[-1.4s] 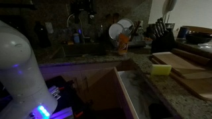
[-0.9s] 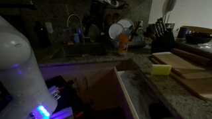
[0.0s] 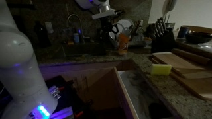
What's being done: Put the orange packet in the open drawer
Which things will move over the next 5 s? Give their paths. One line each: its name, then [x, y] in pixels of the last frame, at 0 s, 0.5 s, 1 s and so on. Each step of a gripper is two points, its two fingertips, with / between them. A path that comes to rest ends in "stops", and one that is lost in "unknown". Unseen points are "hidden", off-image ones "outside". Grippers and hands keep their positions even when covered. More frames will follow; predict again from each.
orange packet: [123, 44] [123, 44] [123, 44] [122, 45] [122, 46] [123, 45] [129, 39] [136, 37] [130, 48] [124, 52] [125, 54]
gripper: [116, 40]/[104, 42] [124, 33]/[114, 38] [128, 37]/[118, 39] [124, 40]/[115, 41] [125, 45]/[118, 45] [124, 45]/[123, 45] [128, 39]/[127, 39] [135, 33]/[134, 33] [129, 44]/[129, 44] [123, 47]/[123, 47] [122, 47]/[122, 47]

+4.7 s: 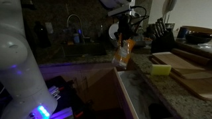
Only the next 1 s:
orange packet: [123, 53] [127, 56] [130, 59]
gripper: [122, 47]/[122, 47] [123, 51]/[123, 51] [134, 54]/[134, 54]

